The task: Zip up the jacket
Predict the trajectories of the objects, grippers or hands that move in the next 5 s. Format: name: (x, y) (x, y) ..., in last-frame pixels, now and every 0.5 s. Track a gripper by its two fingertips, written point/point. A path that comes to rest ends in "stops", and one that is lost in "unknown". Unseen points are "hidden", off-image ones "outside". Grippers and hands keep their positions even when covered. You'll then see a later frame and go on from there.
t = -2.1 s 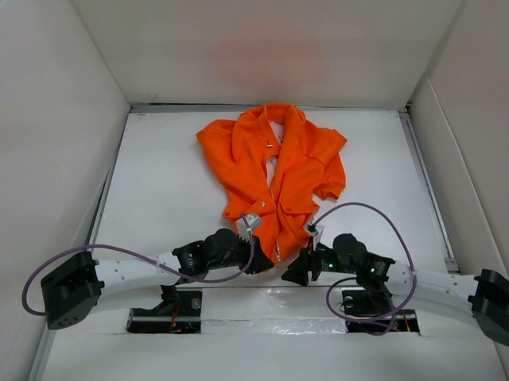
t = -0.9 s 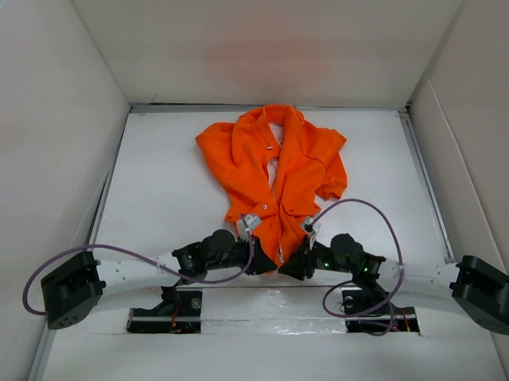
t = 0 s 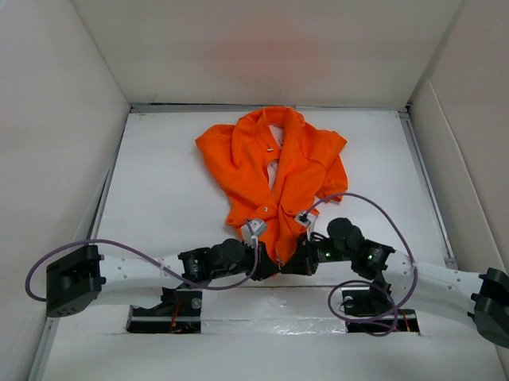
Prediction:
orange jacket: (272, 175) (272, 175) (271, 180) (270, 184) (270, 185) (279, 182) (285, 182) (284, 187) (284, 187) (289, 179) (292, 174)
robot's left gripper: (278, 268)/(280, 269) (281, 265)/(283, 266) (274, 278)/(277, 280) (261, 283)/(267, 286) (235, 241)/(254, 235) (244, 211)/(247, 210) (242, 160)/(257, 155) (222, 219)/(225, 217) (212, 235)/(225, 229) (219, 221)/(232, 216) (227, 228)/(241, 218)
robot's right gripper: (280, 270)/(280, 270) (284, 245)/(284, 245) (280, 181)/(280, 181) (277, 197)/(277, 197) (288, 226)/(304, 218) (298, 228)/(300, 227) (287, 243)/(298, 239) (275, 224)/(277, 223) (243, 221)/(260, 210) (252, 184)/(254, 184) (261, 167)/(262, 167)

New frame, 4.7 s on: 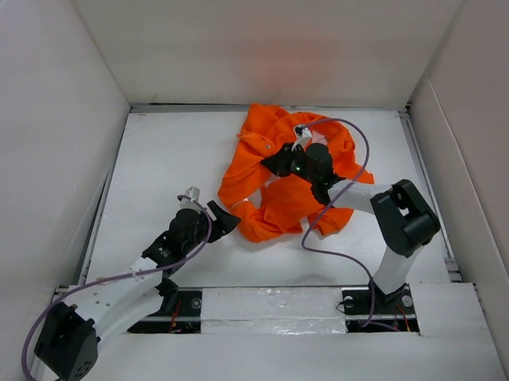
orange jacket: (292, 172) (292, 175) (293, 177) (293, 177) (293, 178) (291, 178) (291, 179) (291, 181) (288, 184) stops
robot's left gripper: (225, 225)/(239, 218) (228, 216)/(239, 207) (230, 207)/(240, 199) (238, 202)/(239, 201) (234, 209)/(235, 208) (231, 217)/(231, 216) stops
robot's right gripper: (261, 161)/(262, 161) (265, 165)/(266, 165) (265, 165)/(265, 165) (265, 167)/(266, 167) (268, 188)/(275, 181) (253, 221)/(255, 218) (248, 253)/(254, 244) (240, 233)/(243, 220) (236, 237)/(236, 232) (234, 236)/(233, 232) (233, 234)/(231, 230)

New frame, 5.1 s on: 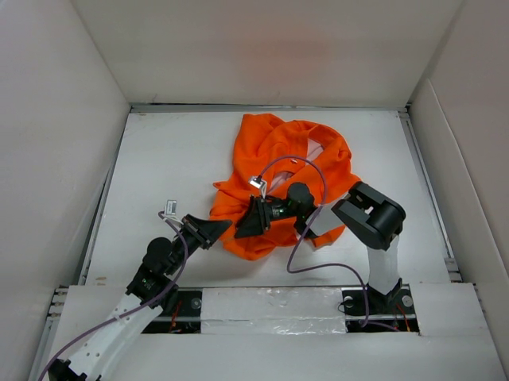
robot's left gripper: (230, 221)/(230, 220) (230, 222)/(231, 221) (230, 223)/(231, 222) (231, 222)/(231, 221) (230, 222)/(230, 222) (230, 224)/(230, 224) (229, 226)/(230, 225) (229, 226)/(230, 225) (227, 233)/(229, 231) (227, 242)/(237, 233) (229, 252)/(238, 242)
robot's right gripper: (235, 236)/(233, 233) (242, 235)/(240, 232) (243, 232)/(242, 229) (233, 235)/(231, 231) (231, 232)/(229, 229) (237, 238)/(236, 235) (241, 235)/(240, 232) (241, 235)/(241, 235) (248, 231)/(248, 231) (256, 235)/(256, 235) (255, 239)/(255, 239)

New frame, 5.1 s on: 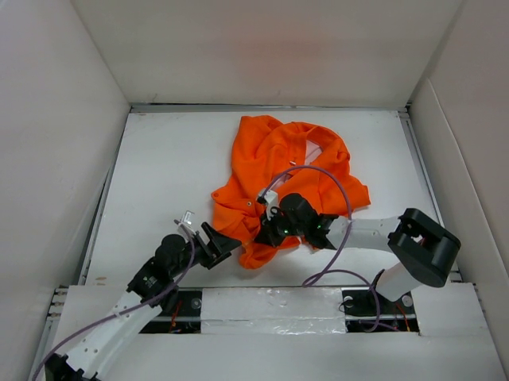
orange jacket: (287, 187) (287, 187) (287, 187) (286, 188) (284, 190) (285, 187) (293, 173) stops
robot's left gripper: (229, 253)/(240, 242) (241, 246)/(251, 239) (246, 241)/(248, 240) (237, 259)/(239, 258) (223, 257)/(225, 255) (219, 243)/(222, 242) (218, 214)/(220, 212) (222, 220)/(224, 219) (223, 224)/(225, 223) stops
robot's right gripper: (254, 239)/(254, 239) (252, 242)/(252, 242) (255, 241)/(255, 241) (249, 260)/(249, 260) (244, 259)/(244, 258) (257, 219)/(273, 211) (285, 192)/(298, 187) (248, 215)/(248, 215) (233, 230)/(237, 224) (231, 230)/(236, 222) (235, 219)/(235, 219)

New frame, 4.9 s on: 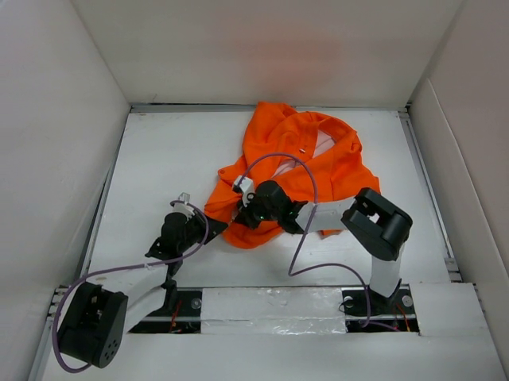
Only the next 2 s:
orange jacket: (292, 175) (291, 173) (275, 177) (296, 168) (313, 172)
robot's left gripper: (224, 224)/(226, 223) (223, 205)/(225, 204) (196, 166)/(198, 165) (181, 164)/(183, 163) (185, 166)/(203, 159)
robot's right gripper: (234, 220)/(234, 220) (245, 193)/(245, 193) (322, 105)/(322, 105) (366, 93)/(366, 93) (337, 111)/(363, 109)

